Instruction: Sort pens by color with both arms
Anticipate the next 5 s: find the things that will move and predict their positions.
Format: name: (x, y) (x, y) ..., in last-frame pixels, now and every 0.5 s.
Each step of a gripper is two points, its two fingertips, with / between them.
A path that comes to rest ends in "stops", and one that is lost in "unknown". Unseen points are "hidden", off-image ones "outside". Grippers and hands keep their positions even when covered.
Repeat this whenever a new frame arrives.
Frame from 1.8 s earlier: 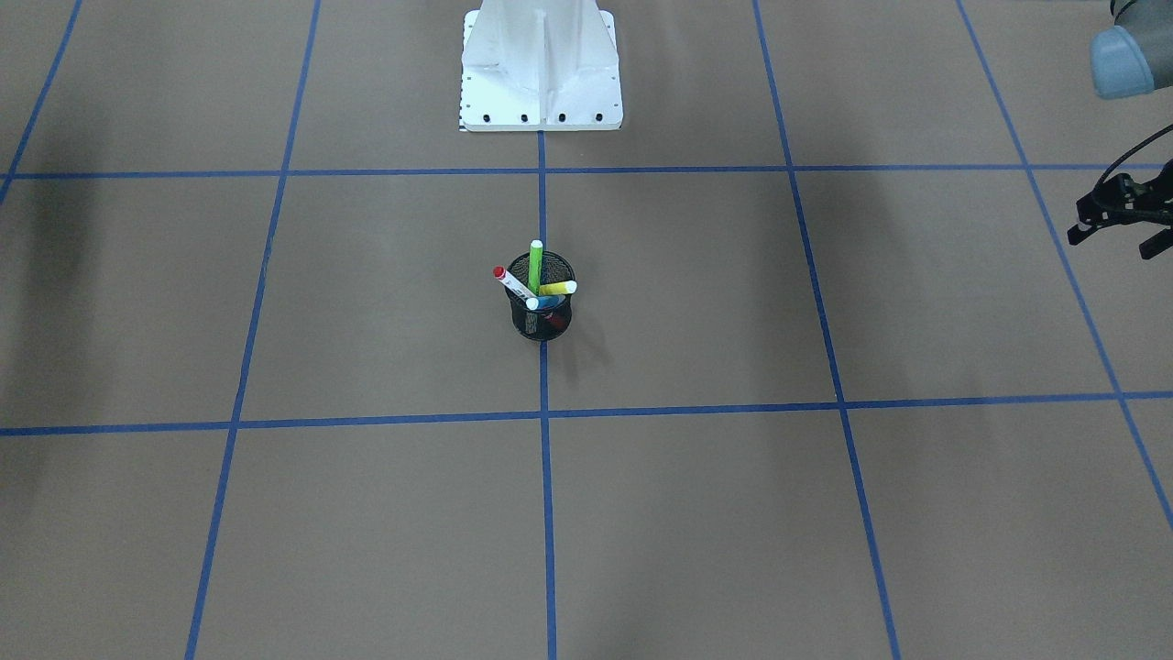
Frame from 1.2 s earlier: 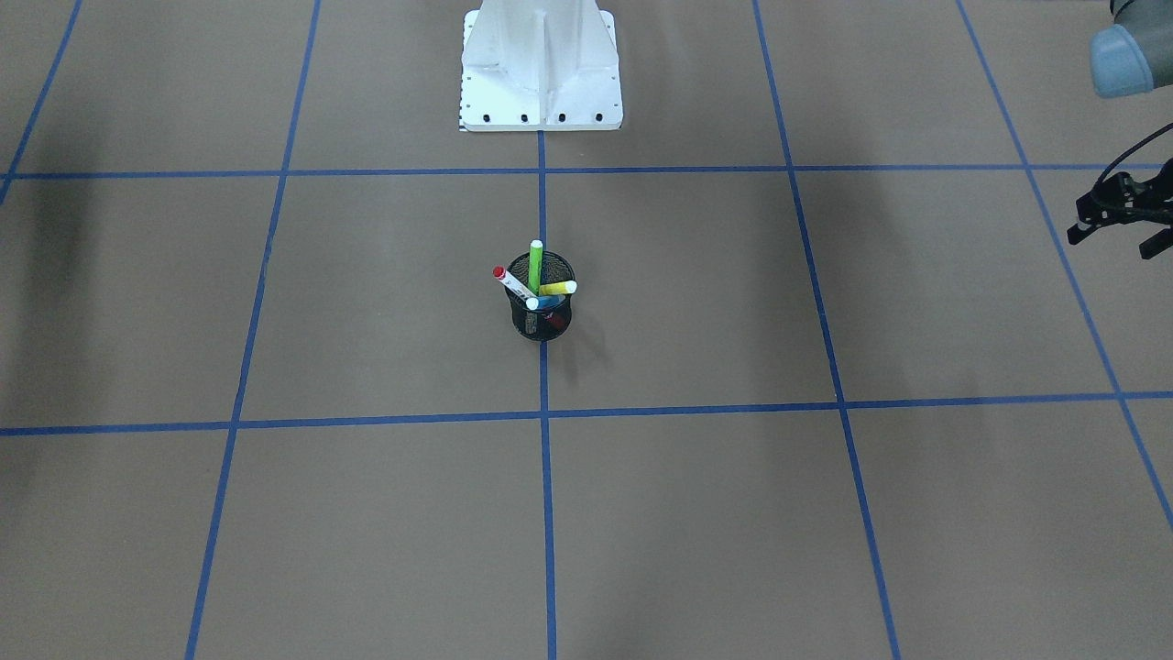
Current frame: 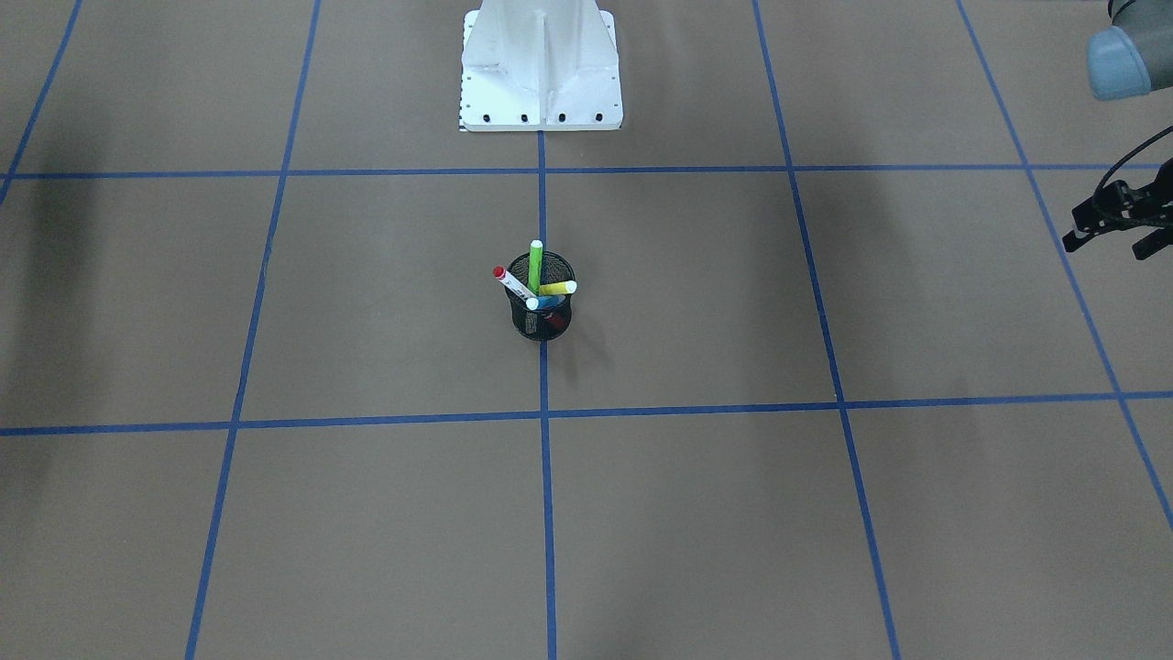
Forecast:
robot's left gripper: (1133, 255)/(1068, 247) (1128, 256)/(1063, 247) (1120, 264)/(1056, 252) (1113, 261)/(1050, 248) (1102, 259)/(1043, 249) stops
robot's right gripper: outside outside outside (77, 322)/(3, 333) (295, 302)/(224, 330) (451, 263)/(385, 304) (544, 295)/(485, 339) (566, 306)/(524, 339) (543, 306)/(523, 322) stops

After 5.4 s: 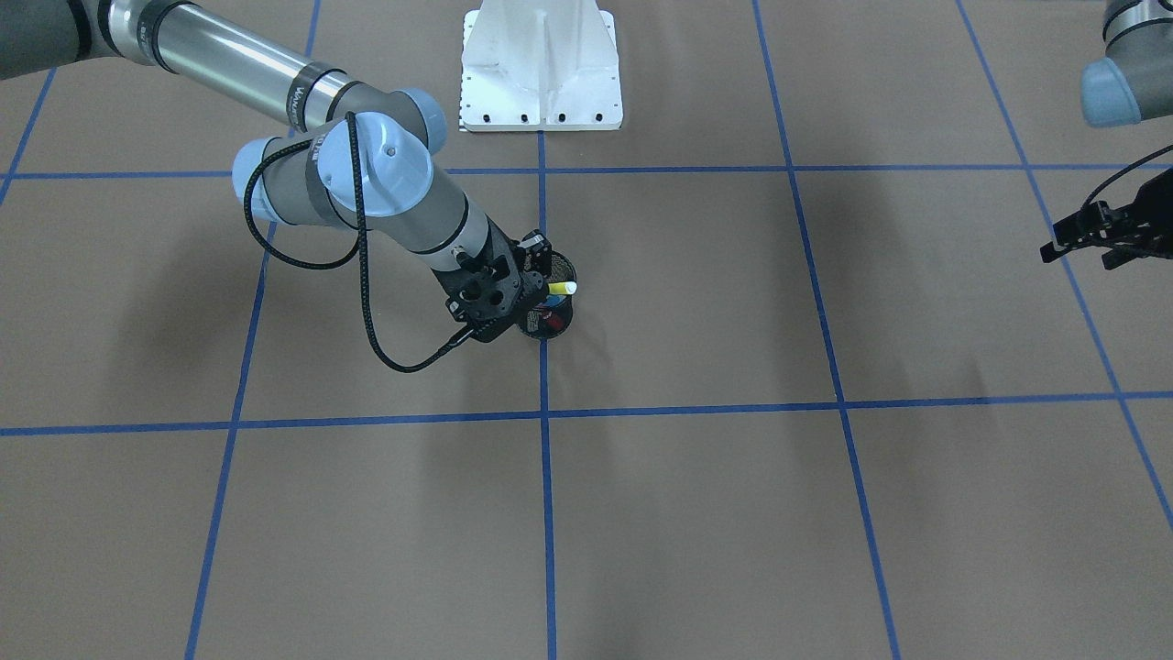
blue pen: (544, 304) (541, 301) (537, 297) (523, 302) (493, 342) (451, 423) (408, 504) (395, 556) (435, 556) (459, 552) (476, 547)
robot's right gripper: (542, 299)/(523, 315) (538, 302)/(526, 311) (537, 293)/(526, 303) (518, 288)/(506, 299) (471, 332)/(456, 341) (407, 433)/(391, 438) (366, 514)/(349, 515) (421, 516)/(406, 515) (448, 521)/(433, 520) (449, 520)/(434, 519) (470, 499)/(416, 498)

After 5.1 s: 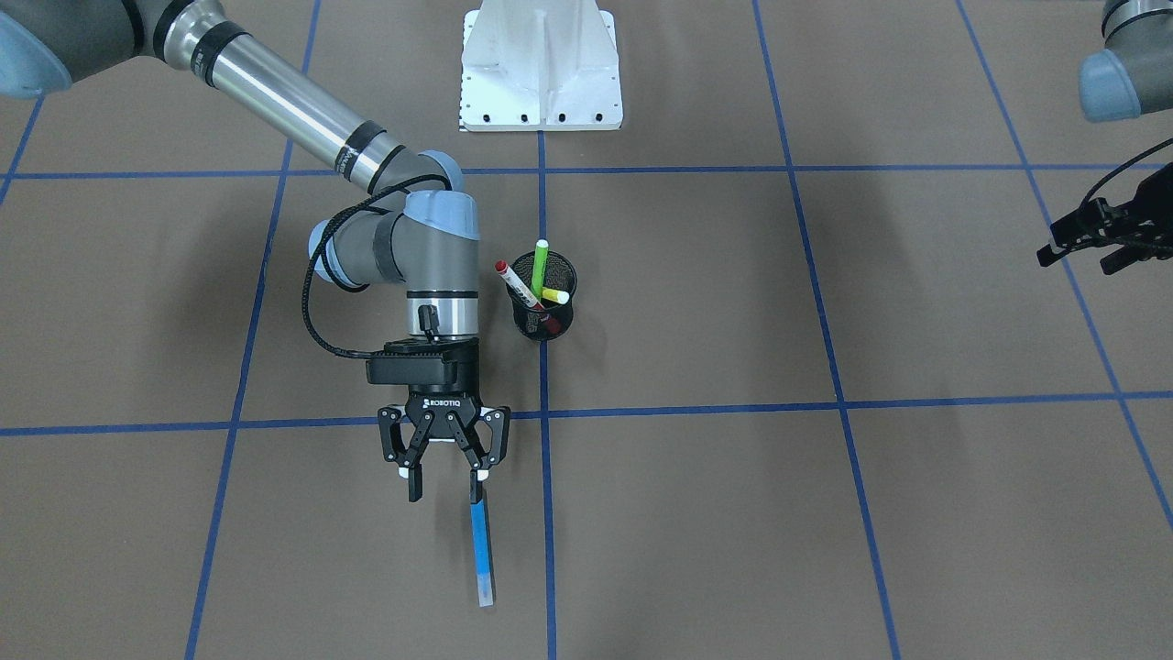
red and white marker: (528, 297) (528, 297) (528, 297) (528, 297) (528, 297) (528, 297) (528, 297) (525, 292) (519, 283) (514, 274) (526, 341)
robot's left gripper: (1096, 277)/(1037, 271) (1005, 302)/(944, 306) (812, 285)/(748, 301) (639, 250)/(567, 273) (530, 268)/(462, 295) (529, 264)/(469, 289) (535, 264)/(478, 287) (531, 265)/(486, 283) (521, 269)/(498, 278) (510, 259)/(498, 263) (517, 216)/(502, 220)
robot's right gripper: (475, 486)/(407, 487) (400, 433)/(326, 445) (245, 389)/(178, 402) (132, 355)/(67, 369) (120, 352)/(57, 365) (119, 357)/(55, 369) (118, 360)/(55, 372) stops

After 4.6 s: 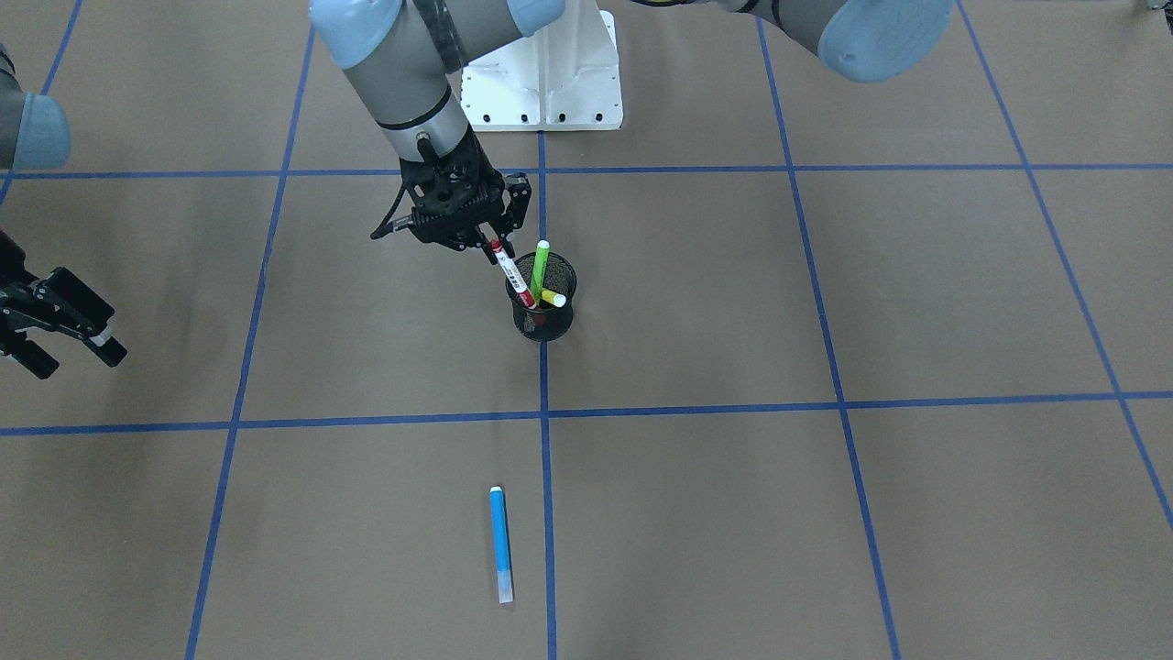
red and white marker: (513, 273) (528, 351) (543, 430) (558, 508) (550, 530) (541, 550) (532, 570) stops
robot's left gripper: (510, 253)/(497, 258) (520, 213)/(505, 217) (533, 298)/(517, 300) (560, 462)/(545, 463) (570, 516)/(556, 518) (562, 527)/(547, 530) (573, 488)/(500, 495) (620, 357)/(546, 359) (657, 256)/(591, 257) (691, 220)/(628, 218) (726, 222)/(664, 223)
robot's right gripper: (119, 362)/(55, 374) (120, 369)/(56, 379) (139, 373)/(74, 383) (144, 376)/(79, 387) (145, 378)/(80, 388) (143, 378)/(78, 387) (144, 381)/(79, 390) (150, 384)/(85, 393) (181, 386)/(121, 393) (332, 359)/(286, 355) (493, 287)/(443, 275)

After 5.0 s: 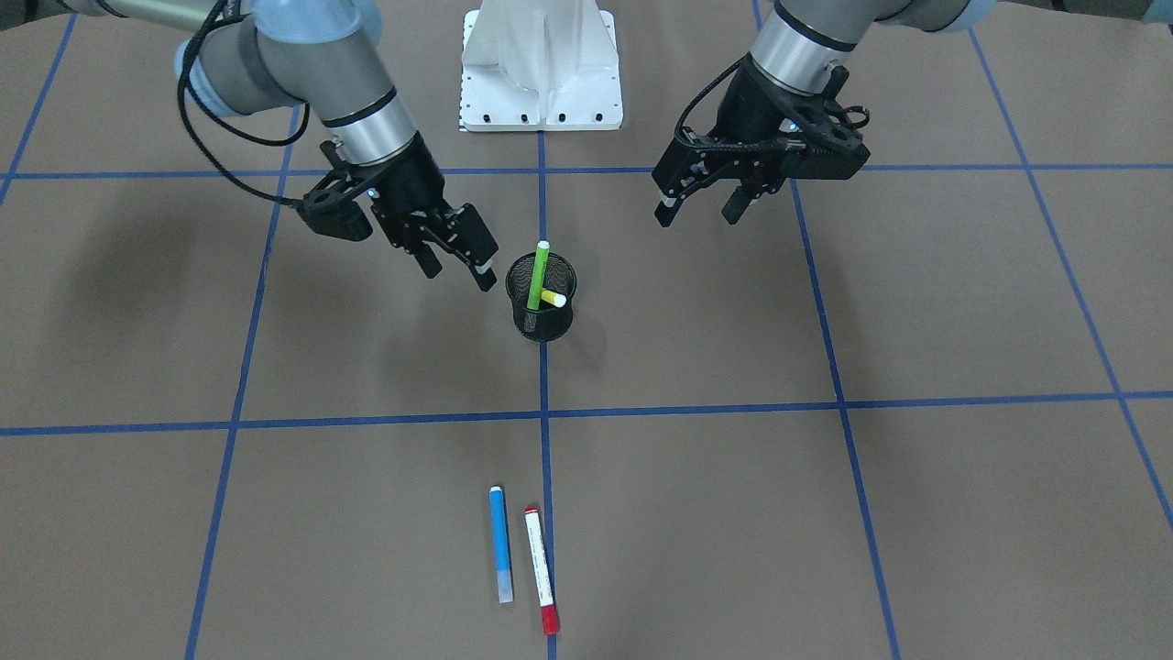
green pen: (537, 286) (537, 286) (537, 286) (537, 286) (537, 286) (537, 286) (527, 280) (505, 267) (521, 302) (558, 375) (578, 439)
robot's left gripper: (725, 221)/(663, 222) (741, 227)/(679, 231) (745, 228)/(684, 232) (745, 228)/(684, 233) (746, 229)/(685, 234) (746, 229)/(685, 234) (746, 229)/(686, 234) (746, 229)/(685, 234) (744, 229)/(684, 234) (784, 217)/(725, 223) (835, 195)/(782, 202)
robot's right gripper: (490, 289)/(440, 277) (539, 261)/(495, 241) (564, 272)/(528, 244) (565, 266)/(533, 240) (564, 262)/(537, 240) (558, 269)/(533, 248) (547, 262)/(539, 256) (518, 228)/(509, 222) (518, 228)/(507, 223) (584, 375)/(572, 372) (617, 501)/(604, 498)

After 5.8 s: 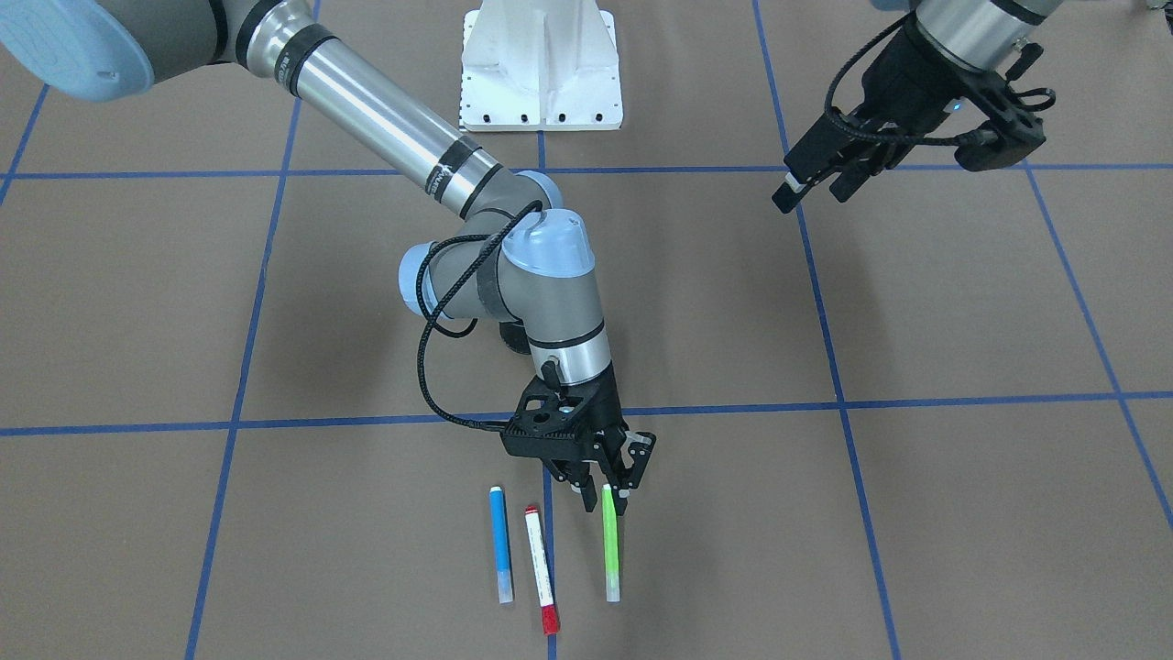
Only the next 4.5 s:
robot's left gripper: (831, 201)/(778, 210) (788, 244)/(730, 261) (659, 307)/(591, 330) (610, 343)/(537, 347) (573, 331)/(504, 338) (563, 311)/(508, 316) (558, 302)/(509, 307) (555, 304)/(511, 309) (550, 313)/(512, 316) (533, 315)/(520, 316)
robot's right gripper: (621, 512)/(594, 510) (515, 462)/(448, 460) (331, 408)/(271, 411) (293, 392)/(234, 396) (263, 381)/(204, 387) (246, 378)/(188, 384) stops

